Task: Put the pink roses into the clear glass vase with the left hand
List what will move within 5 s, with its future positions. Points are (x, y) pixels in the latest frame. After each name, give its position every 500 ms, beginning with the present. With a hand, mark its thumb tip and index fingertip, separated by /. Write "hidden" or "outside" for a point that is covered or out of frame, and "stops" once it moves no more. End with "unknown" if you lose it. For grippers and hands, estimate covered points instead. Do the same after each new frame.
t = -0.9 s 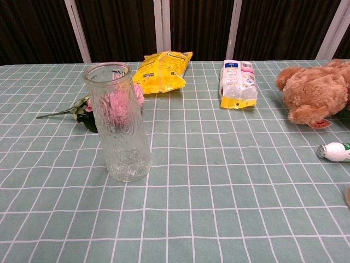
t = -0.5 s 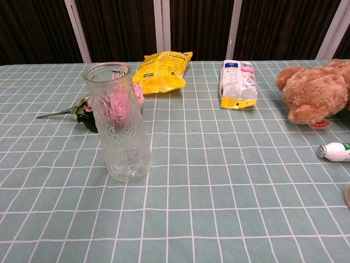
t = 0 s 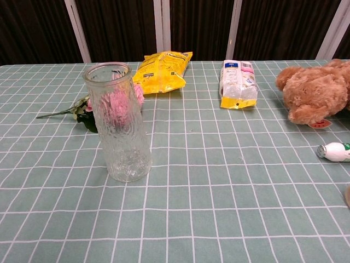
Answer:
pink rose bouquet: (105, 107) (105, 107) (105, 107) (105, 107) (105, 107) (107, 106) (106, 106) (102, 105) (87, 68) (44, 24) (45, 7)
left robot hand: outside outside outside (39, 113)/(53, 56) (79, 126)/(97, 77) (98, 129)/(117, 85) (106, 125)/(117, 98) (105, 119)/(113, 101) (91, 78)/(97, 59) outside outside

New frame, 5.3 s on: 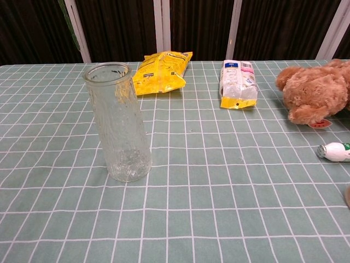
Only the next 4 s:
pink rose bouquet: (63, 8) (82, 12) (92, 17) (102, 28) (110, 35) (111, 39) (112, 41) stops
left robot hand: outside outside outside (114, 14)/(112, 2) (124, 35)/(116, 16) (103, 44)/(84, 13) (52, 57)/(42, 8) outside outside

